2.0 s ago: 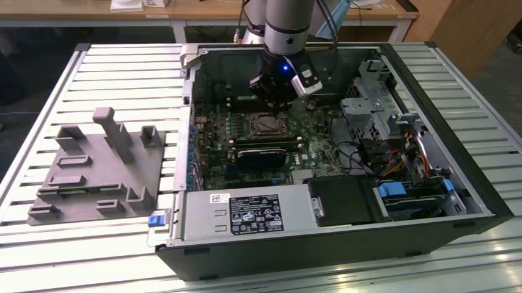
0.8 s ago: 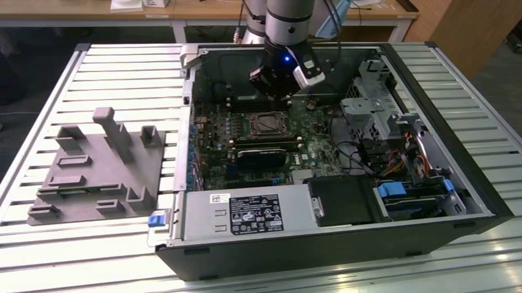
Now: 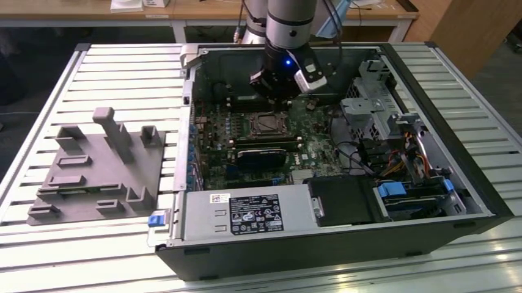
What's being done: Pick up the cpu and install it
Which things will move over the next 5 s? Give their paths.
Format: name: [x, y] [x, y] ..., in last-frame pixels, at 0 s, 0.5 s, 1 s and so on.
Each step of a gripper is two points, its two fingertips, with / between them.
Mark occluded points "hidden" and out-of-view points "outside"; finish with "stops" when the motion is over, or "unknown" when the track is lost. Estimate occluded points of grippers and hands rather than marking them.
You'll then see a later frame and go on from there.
gripper: [276, 113]/[276, 113] [277, 116]/[277, 116] [277, 115]/[277, 115] [278, 114]/[277, 114] [278, 117]/[278, 117] [279, 120]/[279, 120] [279, 122]/[279, 122] [279, 124]/[279, 124] [279, 127]/[278, 127] [276, 129]/[276, 129] [272, 130]/[272, 130]

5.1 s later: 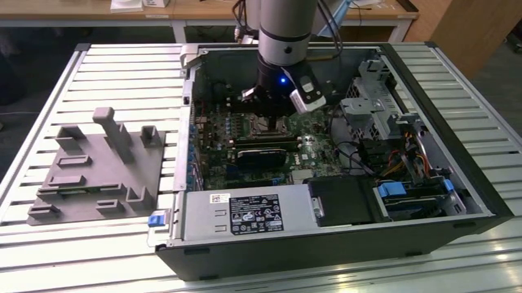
gripper: [271, 130]/[270, 130] [267, 131]/[267, 131] [266, 134]/[266, 134] [266, 135]/[265, 135] [265, 135]/[265, 135] [263, 137]/[263, 137] [261, 137]/[261, 137] [260, 138]/[260, 138] [260, 140]/[260, 140] stops

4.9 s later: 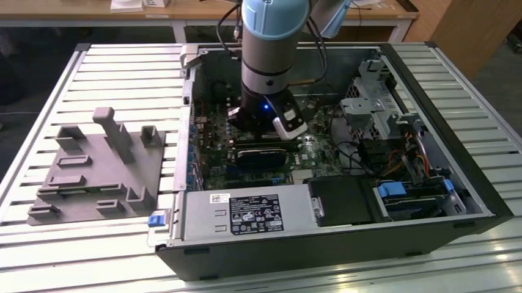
gripper: [258, 142]/[258, 142] [255, 142]/[255, 142] [254, 142]/[254, 142] [253, 142]/[253, 142] [252, 141]/[252, 141] [252, 141]/[252, 141] [251, 139]/[251, 139] stops

